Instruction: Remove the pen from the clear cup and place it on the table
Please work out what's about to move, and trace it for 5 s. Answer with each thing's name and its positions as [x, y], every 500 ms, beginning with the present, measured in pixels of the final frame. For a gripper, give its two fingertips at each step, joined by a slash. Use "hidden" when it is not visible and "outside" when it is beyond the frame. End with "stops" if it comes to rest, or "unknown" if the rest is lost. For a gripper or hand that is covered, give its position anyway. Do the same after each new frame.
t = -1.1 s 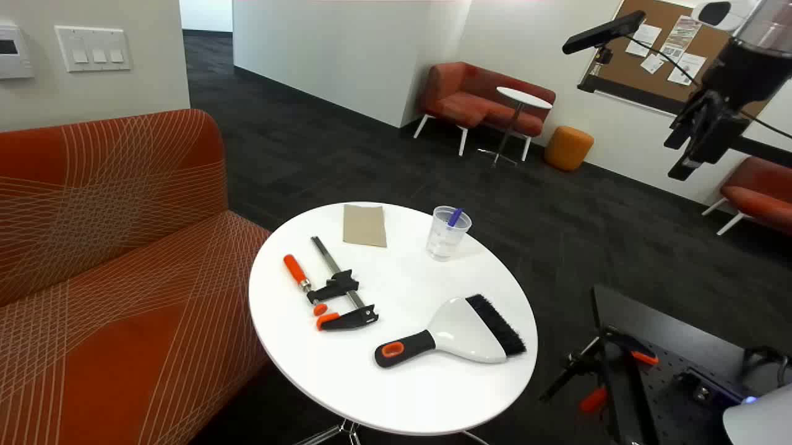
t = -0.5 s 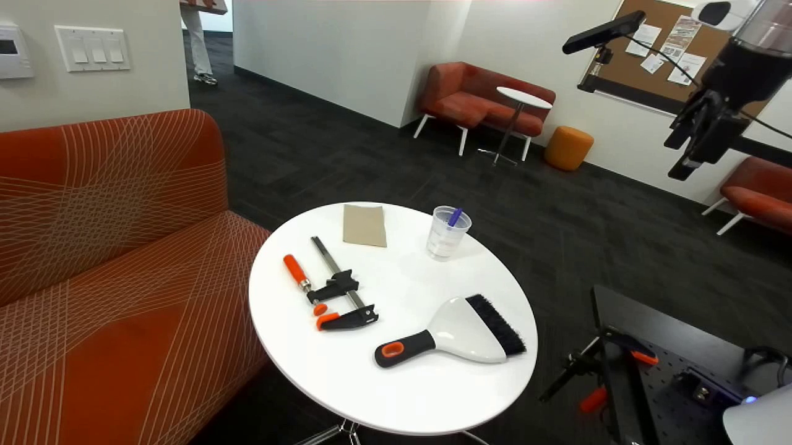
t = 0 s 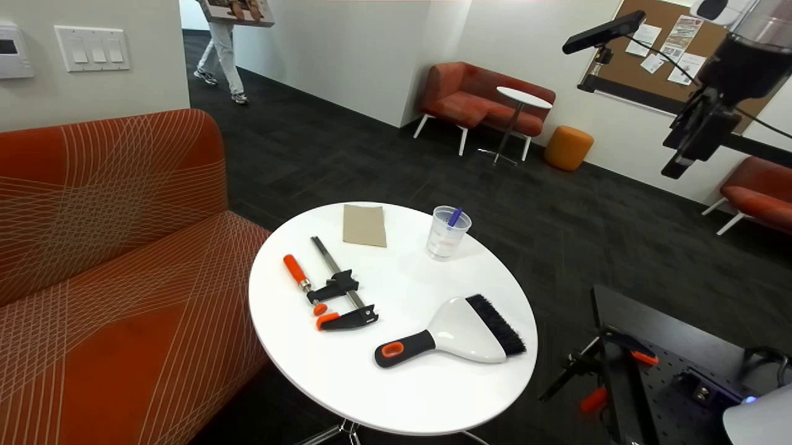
gripper: [666, 146]/[667, 174] [633, 152]/[614, 168] [564, 159]/[526, 160] [529, 175]/[485, 168] [522, 181]/[479, 174] [508, 186]/[466, 172] [488, 201]/[451, 185] [471, 210]/[448, 199] [459, 215]/[447, 208] [457, 222]/[443, 214] [457, 223]/[444, 216]

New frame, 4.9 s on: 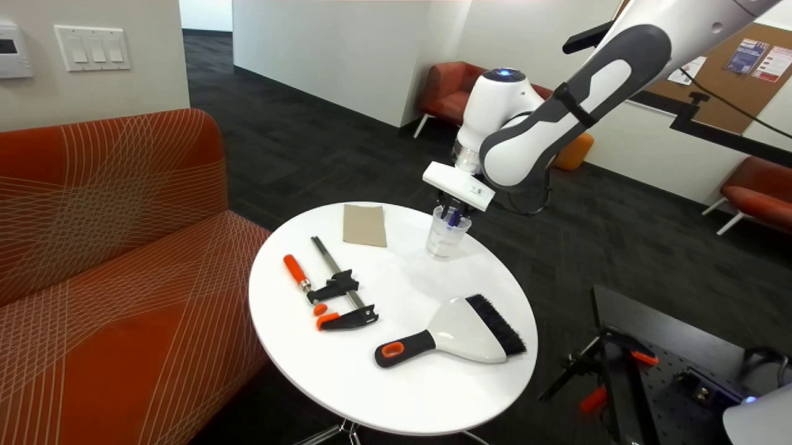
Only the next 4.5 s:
white pen with purple cap: [448, 230] [450, 222] [453, 215] [456, 213] [459, 212] [460, 212] [438, 236] [423, 254] [416, 265] [409, 276]
gripper: [457, 222]/[444, 216] [452, 220]/[446, 217] [461, 207]/[455, 204] [477, 185]/[470, 181] [488, 175]/[481, 171] [473, 190]/[465, 186] [447, 214]/[439, 211] [426, 234]/[419, 233] [413, 254]/[406, 253] [415, 257]/[395, 254]

